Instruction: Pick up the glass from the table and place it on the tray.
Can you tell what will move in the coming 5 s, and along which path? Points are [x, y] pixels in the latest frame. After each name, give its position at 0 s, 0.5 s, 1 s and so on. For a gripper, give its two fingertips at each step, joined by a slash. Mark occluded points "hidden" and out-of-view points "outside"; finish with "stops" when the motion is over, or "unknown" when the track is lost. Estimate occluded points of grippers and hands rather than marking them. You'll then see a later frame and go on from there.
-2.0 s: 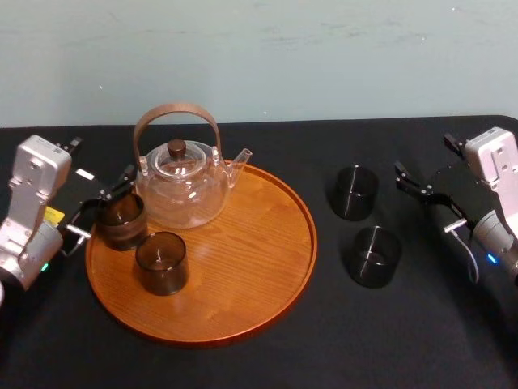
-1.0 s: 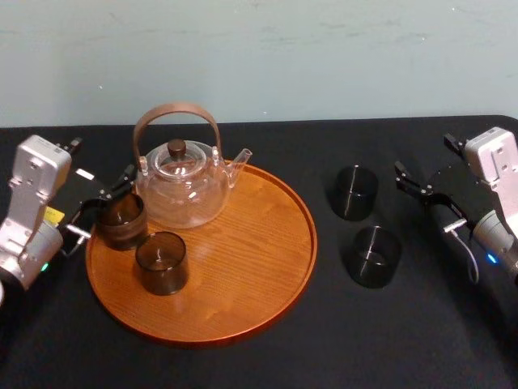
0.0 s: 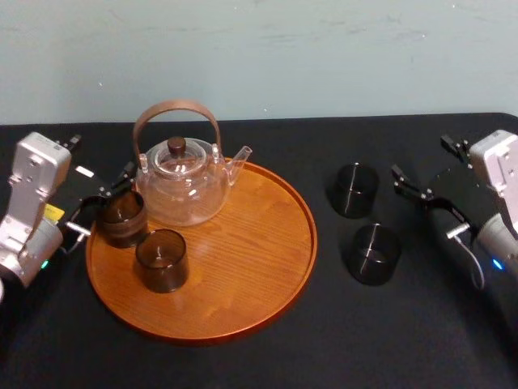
smoky glass cup: [375, 255] [375, 255] [375, 255] [375, 255] [375, 255] [375, 255] [375, 255] [375, 255] [371, 256] [371, 255] [350, 252]
robot's right gripper: [396, 163]/[442, 137] [388, 202]/[433, 169] [369, 243]/[410, 208] [367, 253]/[407, 219] [375, 254]/[414, 222] [374, 263]/[412, 232] [359, 263]/[396, 233] [350, 258]/[385, 229] [344, 258]/[379, 229] [346, 256]/[377, 230] [347, 250]/[379, 224]

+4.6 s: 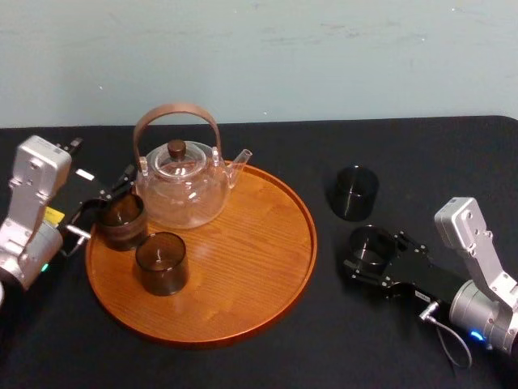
smoky glass cup: [372, 255] [345, 251] [318, 247] [293, 245] [276, 252] [258, 259] [258, 262] stops
robot's right gripper: [346, 256]/[378, 230] [346, 247]/[378, 220] [304, 251]/[334, 217] [270, 252]/[300, 215] [243, 257]/[271, 221] [235, 268]/[263, 232] [234, 270]/[264, 231] [245, 248]/[277, 208] [288, 238]/[322, 199] [351, 232]/[387, 200] [373, 207]/[411, 183]

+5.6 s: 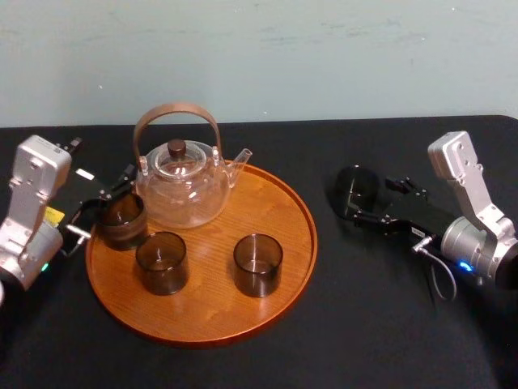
smoky glass cup: [355, 192] [356, 192] [356, 191] [357, 190] [356, 188] [349, 184] [324, 177] [299, 177] [281, 179] [269, 183] [261, 189]
robot's right gripper: [350, 200]/[386, 177] [343, 194]/[378, 171] [338, 188]/[373, 166] [338, 187]/[371, 167] [339, 187]/[371, 167] [335, 181]/[367, 161] [304, 179]/[334, 155] [279, 180]/[307, 155] [262, 182]/[290, 155] [248, 185]/[276, 158] [242, 192]/[269, 165]

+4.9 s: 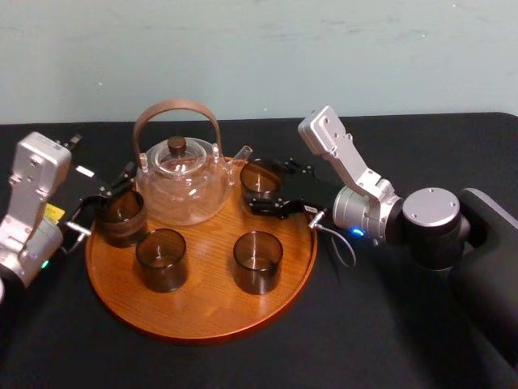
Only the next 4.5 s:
smoky glass cup: [261, 187] [260, 194] [261, 197] [263, 199] stops
robot's right gripper: [243, 191]/[270, 164] [242, 198]/[269, 170] [245, 202]/[271, 174] [245, 202]/[272, 174] [243, 200]/[273, 169] [243, 194]/[273, 162] [267, 181]/[298, 149] [327, 176]/[362, 148] [358, 178]/[396, 156] [358, 178]/[396, 155]

